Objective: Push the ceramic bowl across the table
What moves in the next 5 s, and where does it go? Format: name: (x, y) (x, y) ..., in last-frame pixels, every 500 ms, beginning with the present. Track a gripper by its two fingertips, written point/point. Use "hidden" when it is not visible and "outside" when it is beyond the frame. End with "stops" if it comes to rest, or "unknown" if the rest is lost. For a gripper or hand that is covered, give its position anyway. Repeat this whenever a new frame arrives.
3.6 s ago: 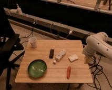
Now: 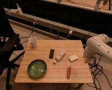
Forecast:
robot gripper: (86, 63)/(85, 62) (78, 63)/(77, 62) (70, 64)/(69, 63) (63, 64)/(62, 63) (60, 65)/(60, 64) (58, 67)/(57, 66) (56, 67)/(56, 66) (56, 69)/(55, 68) (55, 70)/(54, 69) (53, 70)/(52, 69) (51, 70)/(51, 69)

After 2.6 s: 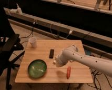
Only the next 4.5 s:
green ceramic bowl: (37, 69) (37, 69) (37, 69) (37, 69) (36, 69) (36, 69) (36, 69) (35, 69) stops
robot gripper: (57, 67)/(57, 66) (56, 67)/(55, 66) (56, 70)/(55, 68) (54, 70)/(54, 69) (53, 70)/(52, 69) (51, 70)/(50, 69) (49, 70)/(49, 69) (48, 71)/(47, 70) (47, 71)/(46, 70) (47, 71)/(46, 70)

